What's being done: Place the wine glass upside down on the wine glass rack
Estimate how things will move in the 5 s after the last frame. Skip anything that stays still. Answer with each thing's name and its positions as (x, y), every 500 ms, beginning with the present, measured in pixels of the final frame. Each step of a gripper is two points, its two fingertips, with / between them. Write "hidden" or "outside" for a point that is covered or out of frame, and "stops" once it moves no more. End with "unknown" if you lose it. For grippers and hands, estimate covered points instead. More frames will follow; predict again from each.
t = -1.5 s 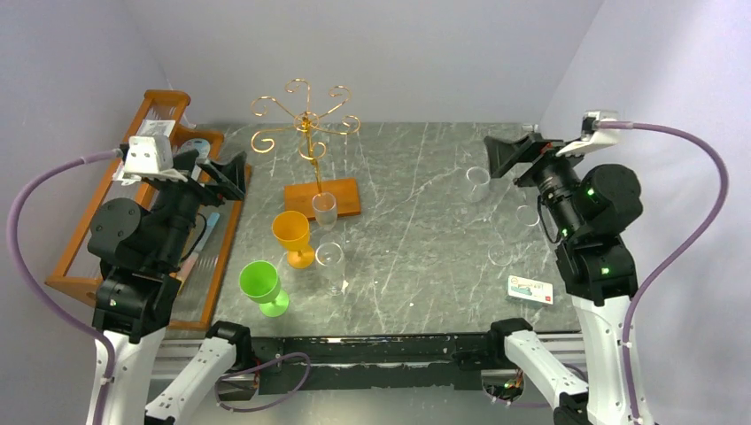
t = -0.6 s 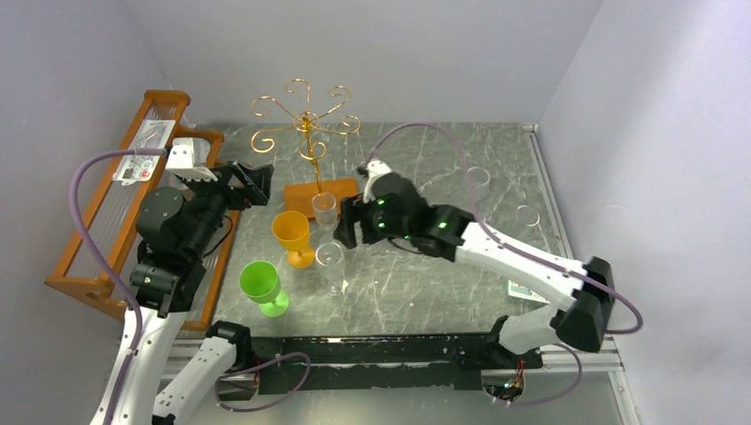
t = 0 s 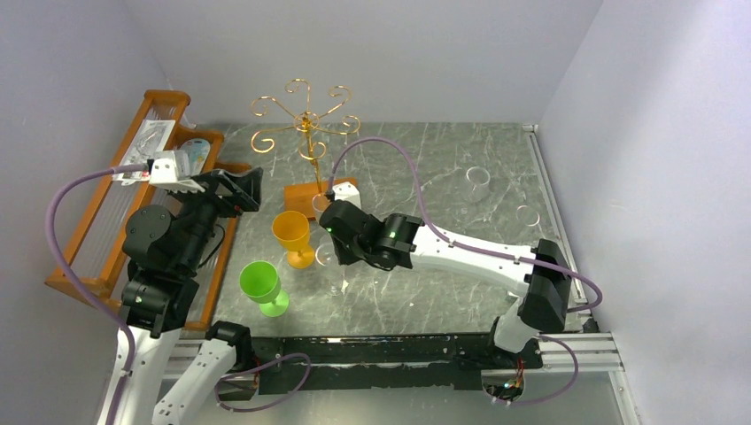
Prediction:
clear wine glass: (332, 267) (368, 250) (403, 234) (406, 195) (416, 183) (421, 179) (417, 179) (414, 177) (387, 200) (376, 228) (380, 237)
robot's left gripper: (221, 170)/(258, 167) (232, 186)/(264, 177) (265, 219)/(285, 201) (304, 197)/(313, 175) (377, 188)/(387, 168) (406, 170)/(406, 149) (398, 157)/(397, 148) (395, 148)/(395, 148) (377, 173)/(377, 173) (381, 207)/(381, 208) (384, 216)/(385, 217)
robot's right gripper: (336, 251)/(342, 249) (344, 250)/(345, 250) (394, 227)/(395, 227) (441, 188)/(441, 188) (451, 178)/(452, 178) (458, 185)/(459, 185) (453, 187)/(454, 187) (445, 194)/(454, 191) (447, 225)/(466, 212) (367, 239)/(388, 217) (372, 229)/(381, 219)

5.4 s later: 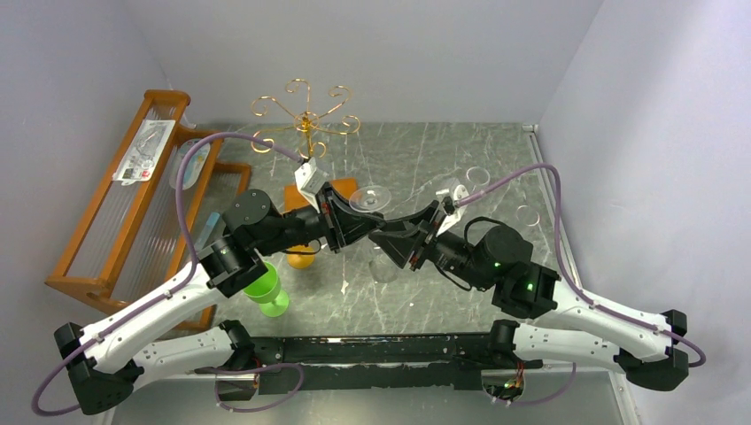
clear wine glass: (379, 241) (376, 248) (373, 245) (367, 246) (366, 246) (375, 224) (383, 184) (379, 155) (369, 150) (360, 146) (355, 144)
robot's left gripper: (383, 219)/(384, 220) (382, 224)/(382, 225) (378, 215)/(380, 220) (374, 212)/(375, 213) (373, 213)/(373, 213) (358, 202)/(374, 217) (296, 158)/(330, 173) (274, 155)/(314, 162) (272, 157)/(312, 163) (285, 161)/(325, 167) (288, 162)/(327, 168)
robot's right gripper: (370, 233)/(377, 223) (369, 232)/(370, 231) (364, 229)/(365, 227) (362, 230)/(363, 229) (354, 229)/(358, 225) (365, 215)/(366, 215) (389, 158)/(390, 157) (373, 122)/(374, 121) (361, 131)/(361, 130) (352, 126)/(352, 125) (349, 126)/(350, 126)

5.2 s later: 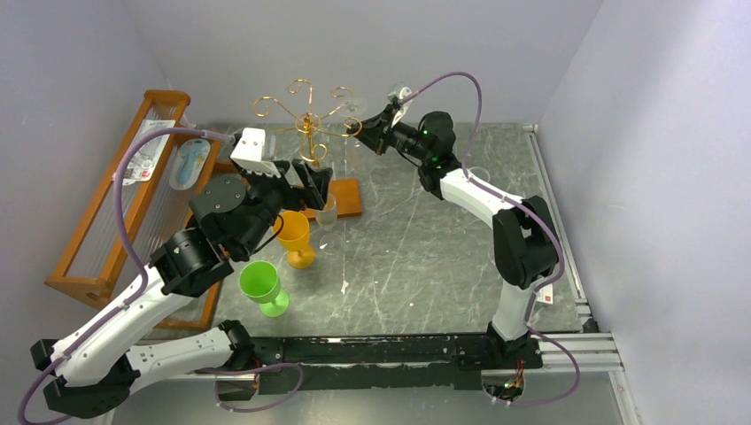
robot's left gripper: (289, 162)/(329, 168) (292, 165)/(332, 171) (291, 166)/(331, 171) (291, 167)/(331, 172) (290, 167)/(330, 172) (287, 168)/(327, 172) (287, 169)/(326, 173) (286, 168)/(326, 174) (281, 170)/(320, 176) (330, 197)/(358, 214) (331, 203)/(358, 221)
robot's right gripper: (348, 128)/(348, 127) (342, 133)/(342, 132) (338, 139)/(338, 138) (339, 146)/(339, 145) (345, 143)/(346, 142) (351, 135)/(352, 134) (347, 137)/(348, 135) (351, 150)/(359, 140) (383, 167)/(397, 157) (394, 185)/(407, 183) (394, 192)/(407, 193)

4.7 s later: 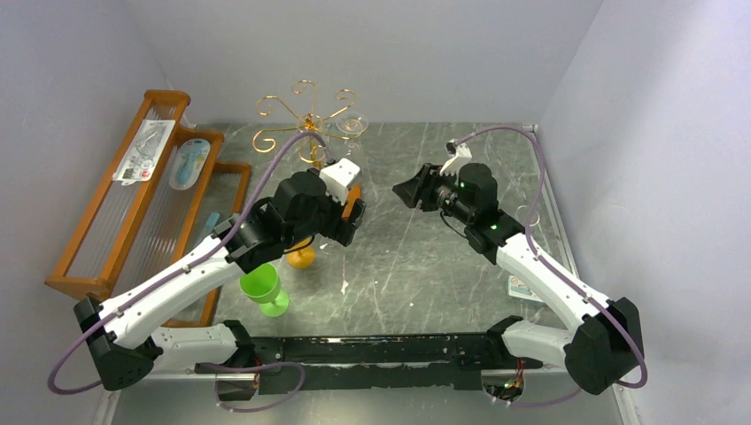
robot's left gripper: (331, 201)/(359, 221) (328, 207)/(353, 223) (327, 208)/(348, 220) (330, 209)/(344, 218) (331, 210)/(345, 218) (339, 214)/(339, 215) (344, 226)/(344, 226) (360, 210)/(361, 210) (368, 202)/(368, 202) (367, 203)/(367, 203) (366, 209)/(367, 210)
robot's right gripper: (394, 187)/(407, 187) (393, 196)/(405, 197) (382, 205)/(394, 205) (379, 217)/(389, 220) (374, 219)/(385, 222) (373, 218)/(383, 221) (380, 206)/(391, 212) (388, 206)/(396, 221) (390, 209)/(394, 227) (396, 198)/(395, 216) (392, 200)/(391, 204)

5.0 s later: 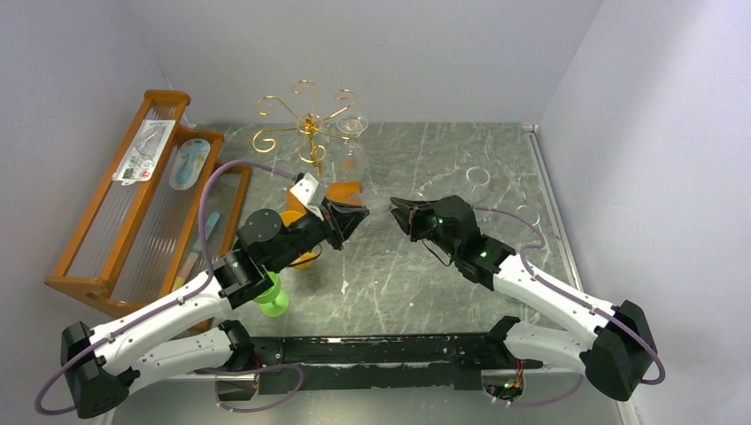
clear champagne flute: (364, 215) (375, 222) (386, 223) (391, 198) (363, 191) (346, 187) (329, 184) (322, 187) (319, 192) (327, 197) (326, 198)
robot's left gripper: (367, 209)/(367, 209) (350, 210)/(369, 227) (325, 197)/(352, 216) (291, 138)/(334, 143) (280, 131)/(326, 135) (251, 130)/(297, 131) (263, 134)/(307, 137) (263, 136)/(306, 140) (264, 138)/(307, 142) (268, 140)/(310, 145) (272, 144)/(314, 149)
robot's right gripper: (391, 202)/(390, 206) (395, 195)/(395, 197) (401, 204)/(402, 205) (383, 184)/(384, 183) (356, 174)/(357, 173) (326, 163)/(327, 162) (319, 157)/(321, 156) (311, 163)/(312, 162) (308, 173)/(308, 172) (313, 178)/(314, 177) (312, 182)/(313, 181)

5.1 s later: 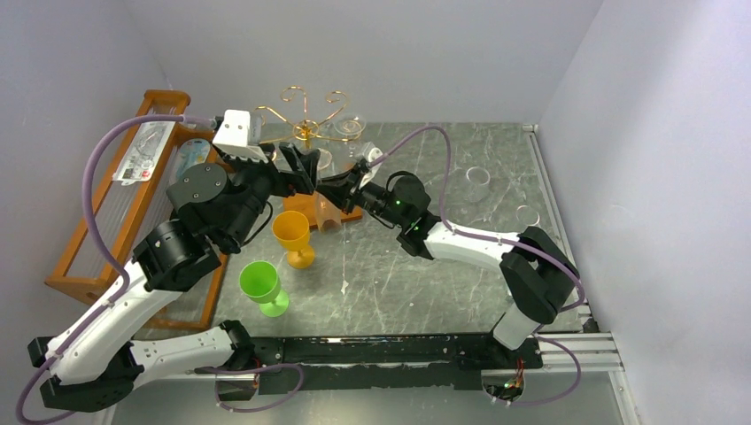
clear champagne flute: (326, 198) (328, 192) (326, 190) (323, 183) stops
orange goblet: (295, 238) (295, 238) (295, 238) (295, 238) (295, 238) hidden (293, 250) (304, 246) (327, 224) (339, 176) (350, 146)
robot's left gripper: (274, 144)/(316, 150) (276, 145)/(319, 151) (278, 147)/(320, 154) (280, 161)/(322, 176) (289, 225)/(316, 232) (297, 236)/(325, 242) (306, 237)/(319, 240) (315, 245)/(315, 245) (337, 230)/(337, 230) (338, 175)/(339, 175) (337, 156)/(337, 156)
robot's right gripper: (314, 182)/(315, 181) (320, 174)/(321, 173) (318, 178)/(322, 174) (325, 192)/(336, 179) (350, 207)/(363, 201) (351, 212)/(364, 207) (352, 211)/(364, 206) (356, 207)/(368, 204) (371, 197)/(386, 196) (408, 185)/(419, 184) (388, 171)/(389, 168)

